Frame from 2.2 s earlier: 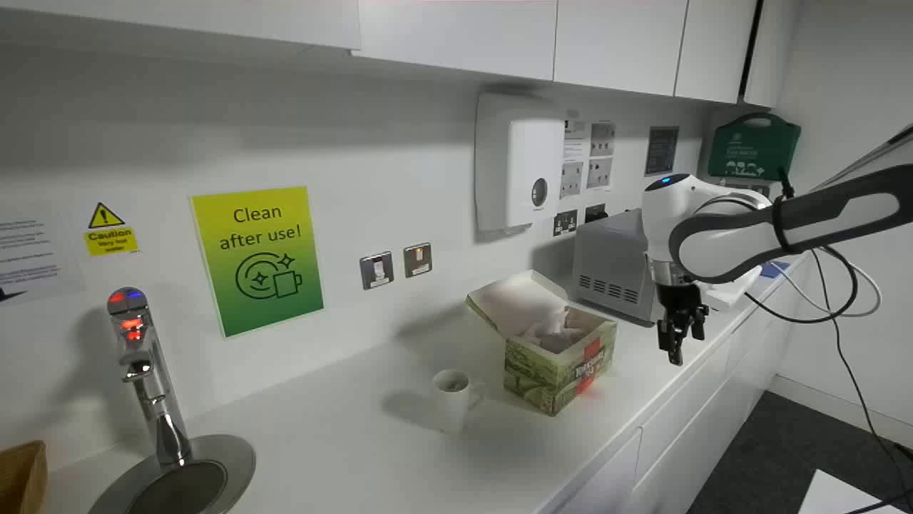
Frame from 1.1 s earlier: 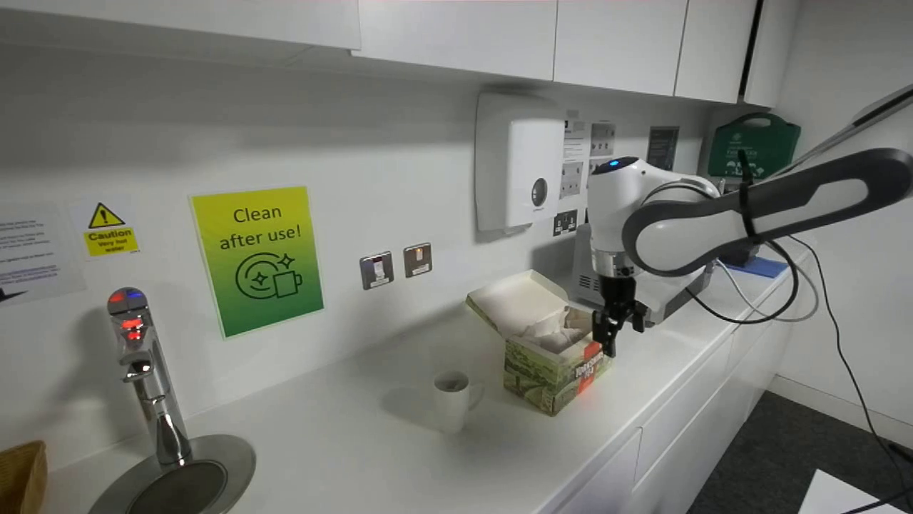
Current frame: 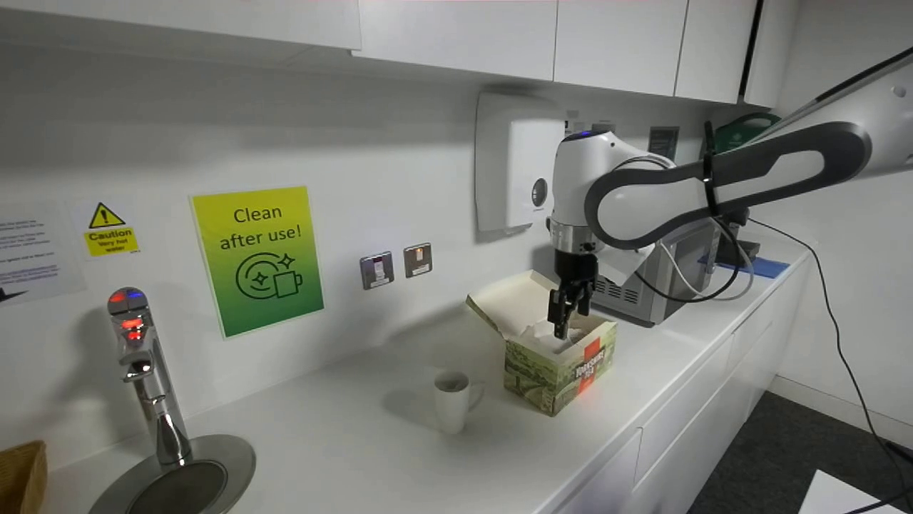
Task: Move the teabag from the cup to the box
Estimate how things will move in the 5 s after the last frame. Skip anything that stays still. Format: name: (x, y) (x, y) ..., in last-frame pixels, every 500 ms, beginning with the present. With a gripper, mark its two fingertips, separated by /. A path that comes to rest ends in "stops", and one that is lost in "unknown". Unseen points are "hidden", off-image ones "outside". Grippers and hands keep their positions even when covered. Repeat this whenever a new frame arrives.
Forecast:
gripper: (581, 314)/(561, 336) (546, 322)/(524, 348) (506, 336)/(481, 359) (483, 345)/(458, 365) (483, 348)/(458, 368) (482, 352)/(454, 372) (477, 356)/(449, 377) (463, 369)/(449, 379) (457, 352)/(441, 369) (449, 352)/(438, 367) (448, 361)/(438, 375)

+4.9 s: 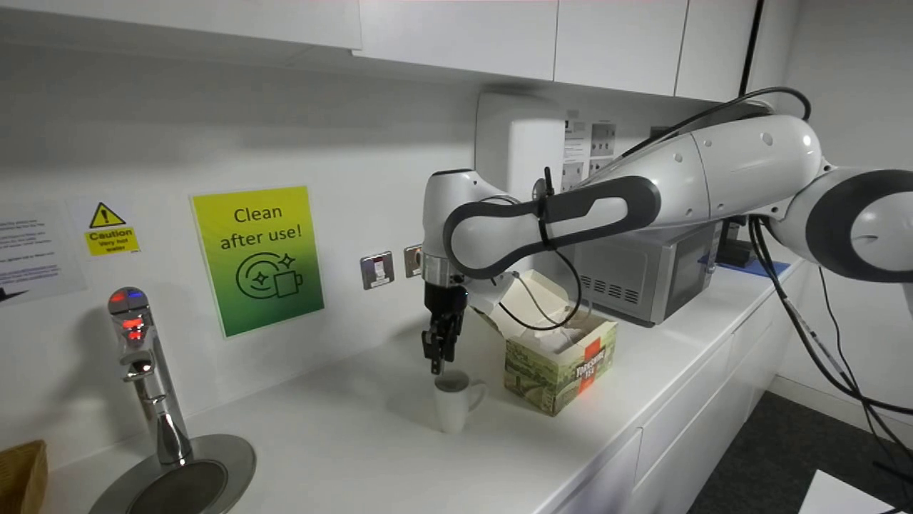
gripper: (448, 359)/(438, 373) (449, 367)/(438, 382) (446, 373)/(438, 386) (445, 374)/(437, 386) (445, 374)/(438, 386) (445, 374)/(438, 385) (447, 373)/(439, 385) (455, 377)/(447, 389) stops

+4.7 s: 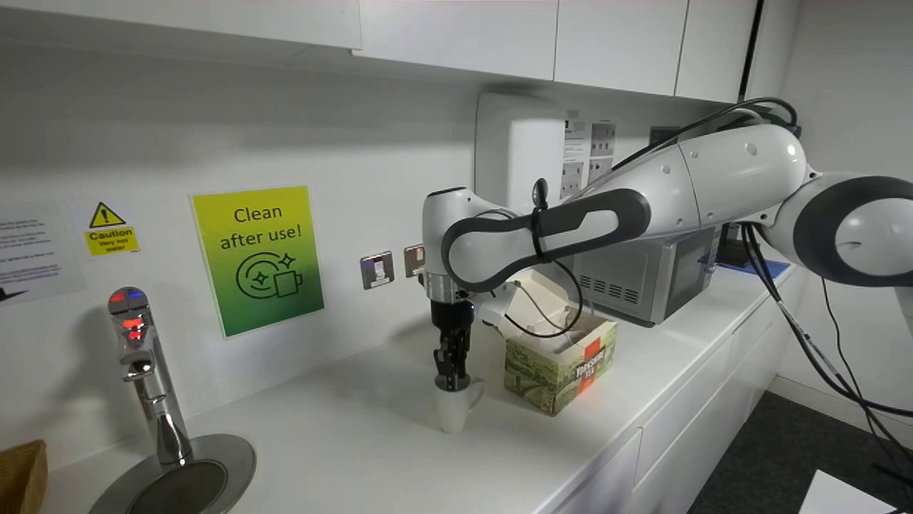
white teabag: hidden hidden hidden hidden hidden hidden hidden (448, 388) (444, 372) (450, 341) (499, 334)
gripper: (460, 377)/(453, 390) (459, 379)/(452, 392) (459, 380)/(452, 394) (456, 381)/(450, 394) (457, 396)/(454, 404) (455, 401)/(455, 401) (449, 397)/(449, 397) (445, 387)/(445, 387) (439, 362)/(439, 362) (453, 330)/(452, 330) (502, 338)/(502, 338)

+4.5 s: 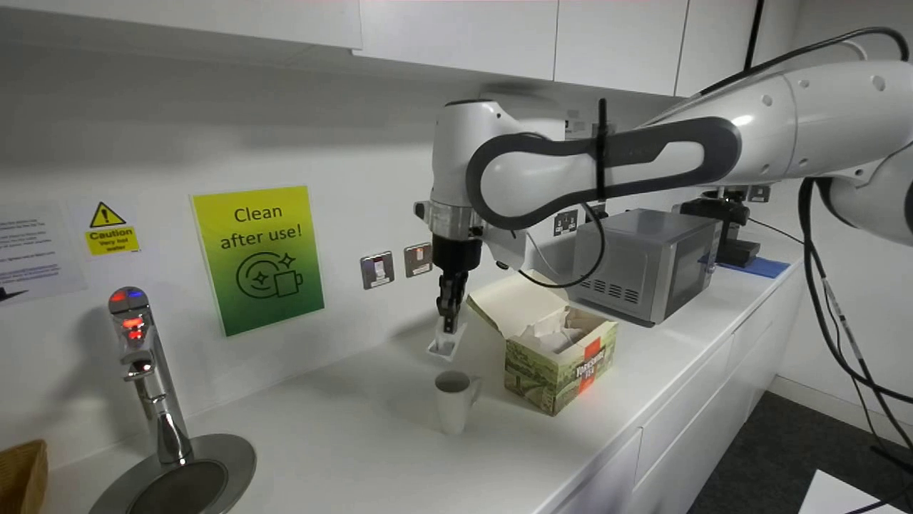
white teabag: (447, 341) (495, 334) (544, 327) (585, 314) (576, 297) (557, 316) (550, 337) (545, 328) (549, 310) (558, 322) (566, 331)
gripper: (449, 331)/(449, 331) (500, 337)/(499, 337) (570, 346)/(569, 346) (596, 303)/(596, 303) (579, 286)/(579, 287) (556, 306)/(556, 306) (547, 334)/(546, 334) (543, 332)/(543, 332) (548, 299)/(547, 299) (559, 314)/(559, 314) (572, 326)/(572, 326)

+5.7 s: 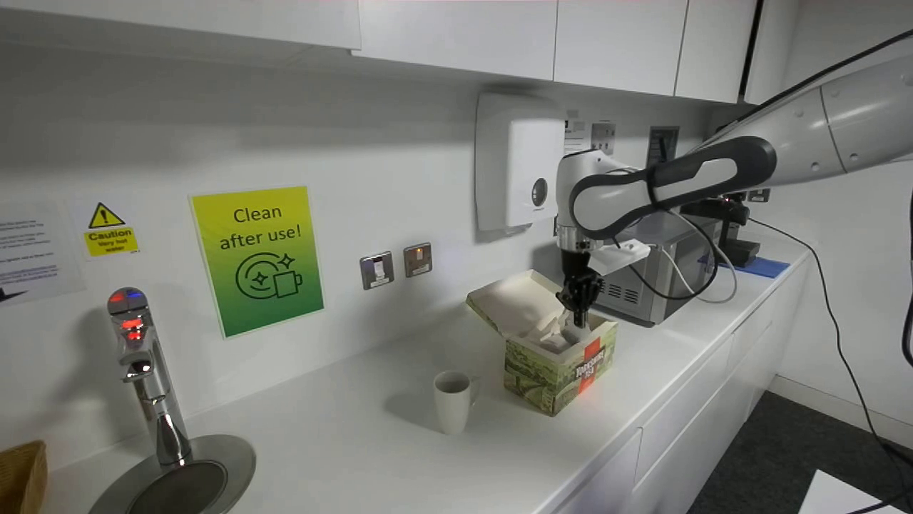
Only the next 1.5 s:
gripper: (580, 325)/(580, 326) (564, 329)/(563, 329) (561, 331)/(550, 337) (530, 330)/(508, 350)

